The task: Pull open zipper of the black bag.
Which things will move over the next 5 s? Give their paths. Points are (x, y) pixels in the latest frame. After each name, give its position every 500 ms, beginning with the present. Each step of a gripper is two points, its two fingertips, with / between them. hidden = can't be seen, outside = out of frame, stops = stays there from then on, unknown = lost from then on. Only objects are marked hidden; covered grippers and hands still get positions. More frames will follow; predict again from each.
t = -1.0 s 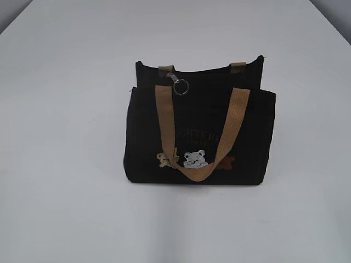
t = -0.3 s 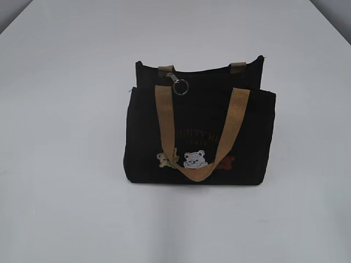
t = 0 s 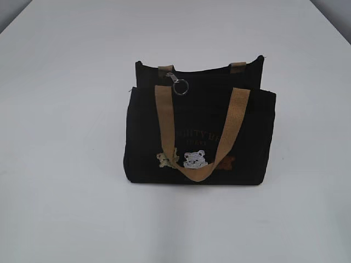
metal zipper pull with ring: (178, 84) (178, 84) (178, 84) (178, 84) (178, 82) (178, 82) (179, 81) (228, 78) (243, 78) (244, 80) (246, 81)
left gripper: outside outside (116, 123)/(105, 106) (149, 119)/(139, 103) (147, 114)/(141, 106) (147, 113)/(141, 106) (147, 113)/(141, 106) (147, 113)/(141, 106) (124, 101)/(120, 95) (97, 86)/(95, 80) (40, 78)/(39, 71)
right gripper: outside outside outside outside (247, 70)/(271, 50) (190, 74)/(204, 56) (172, 73)/(176, 64) (228, 67)/(227, 62) outside outside outside

